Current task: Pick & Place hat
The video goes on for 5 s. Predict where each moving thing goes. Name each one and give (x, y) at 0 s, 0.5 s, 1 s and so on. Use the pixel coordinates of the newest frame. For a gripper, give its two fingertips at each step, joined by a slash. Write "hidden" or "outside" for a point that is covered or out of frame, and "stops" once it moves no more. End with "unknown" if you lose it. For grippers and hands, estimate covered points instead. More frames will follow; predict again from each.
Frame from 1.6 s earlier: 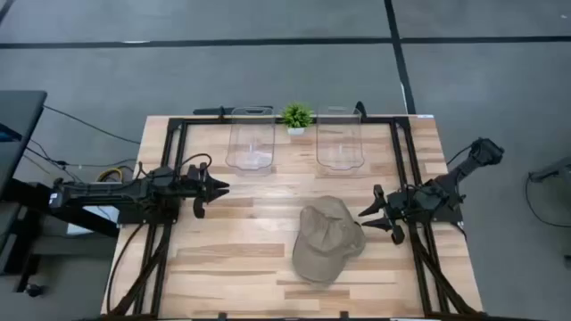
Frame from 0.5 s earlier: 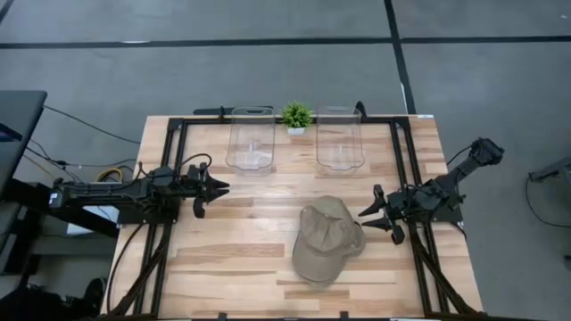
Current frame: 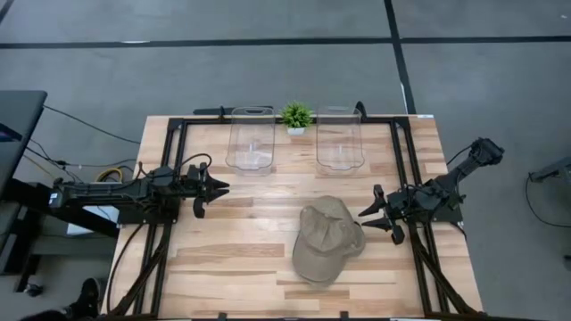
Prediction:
robot's left gripper: (230, 186)/(230, 191) (230, 186)/(230, 191) (230, 186)/(230, 191) (228, 181)/(228, 186) (225, 201)/(222, 207) (252, 219)/(251, 225) (262, 217)/(261, 222) (263, 212)/(262, 218) (262, 216)/(260, 222) stops
robot's right gripper: (361, 224)/(358, 216) (361, 224)/(358, 216) (361, 224)/(358, 216) (364, 221)/(360, 213) (368, 193)/(366, 186) (355, 208)/(354, 200) (348, 226)/(346, 218) (326, 219)/(326, 211) (324, 224)/(324, 217) stops

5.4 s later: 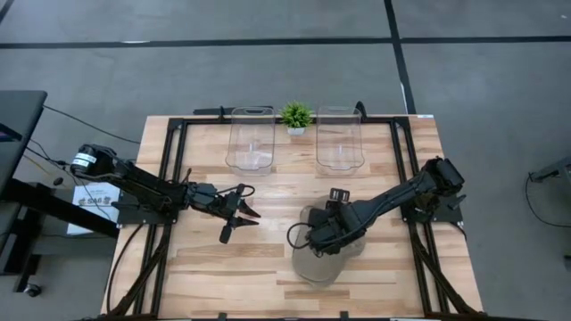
tan baseball cap: (324, 237) (324, 237) (324, 237) (323, 238) (322, 238) (320, 236) (319, 231) (316, 220) (308, 228) (305, 189) (315, 158)
robot's right gripper: (325, 222)/(327, 211) (328, 220)/(330, 207) (327, 214)/(329, 209) (326, 215)/(327, 214) (322, 227)/(322, 226) (322, 227)/(322, 226) (320, 224)/(320, 224) (315, 217)/(315, 217) (313, 216)/(313, 215) (314, 180)/(314, 180) (330, 147)/(329, 146)

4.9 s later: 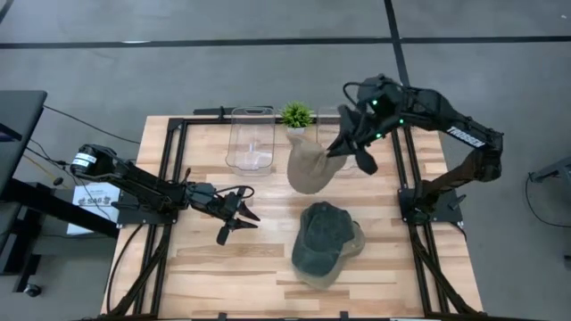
tan baseball cap: (313, 163) (324, 136) (340, 109) (342, 109) (340, 113) (337, 119) stops
robot's left gripper: (260, 222)/(258, 227) (263, 212)/(261, 218) (265, 187)/(265, 192) (264, 172)/(265, 177) (264, 162)/(265, 167) (264, 162)/(265, 167) (264, 162)/(265, 167) (264, 162)/(265, 167) (264, 162)/(265, 167) (264, 162)/(265, 167) (265, 190)/(263, 195)
robot's right gripper: (327, 154)/(327, 153) (335, 117)/(335, 116) (348, 93)/(348, 92) (350, 88)/(350, 87) (348, 94)/(348, 94) (343, 101)/(343, 100) (342, 102)/(341, 100) (342, 106)/(342, 98) (346, 93)/(348, 81) (331, 96)/(332, 84) (314, 146)/(313, 136)

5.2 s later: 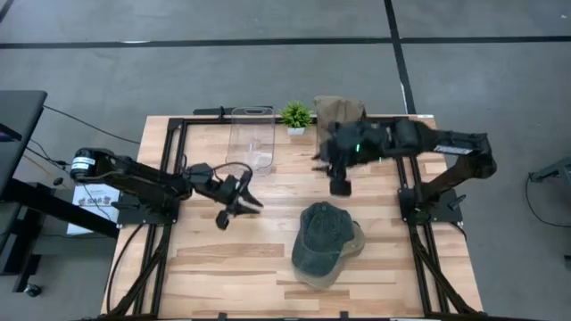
robot's left gripper: (263, 208)/(260, 213) (254, 237)/(250, 242) (244, 252)/(239, 257) stops
robot's right gripper: (312, 169)/(312, 160) (310, 211)/(312, 203) (311, 229)/(313, 222) (319, 221)/(322, 213) (322, 218)/(326, 205) (324, 216)/(327, 206) (324, 215)/(326, 208) (325, 215)/(328, 207) (323, 213)/(328, 201) (326, 213)/(329, 205) (329, 213)/(331, 208)

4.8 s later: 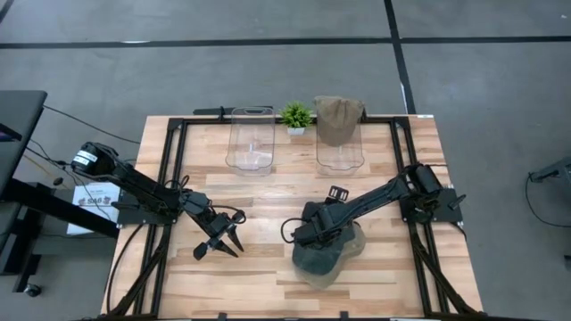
robot's right gripper: (328, 214)/(331, 206) (329, 214)/(329, 214) (316, 217)/(316, 217) (319, 217)/(320, 214) (324, 221)/(329, 208) (326, 215)/(328, 208) (328, 211)/(328, 211) (325, 212)/(325, 212) (322, 215)/(324, 211) (322, 212)/(326, 199) (325, 209)/(326, 207)

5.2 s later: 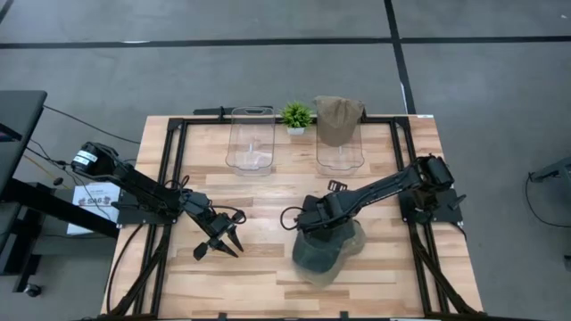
dark green baseball cap: (322, 236) (316, 242) (311, 248) (305, 253) (296, 257) (288, 248) (284, 239) (286, 243) stops
robot's left gripper: (243, 253)/(238, 257) (242, 253)/(238, 258) (240, 256)/(236, 261) (240, 256)/(236, 261) (240, 256)/(236, 261) (217, 261)/(211, 265) (233, 251)/(228, 256) (261, 240)/(257, 246) (267, 237)/(263, 244) (271, 236)/(267, 244) (281, 241)/(276, 248)
robot's right gripper: (324, 209)/(325, 207) (312, 217)/(313, 216) (305, 233)/(305, 232) (293, 248)/(293, 248) (282, 265)/(283, 264) (281, 248)/(281, 247) stops

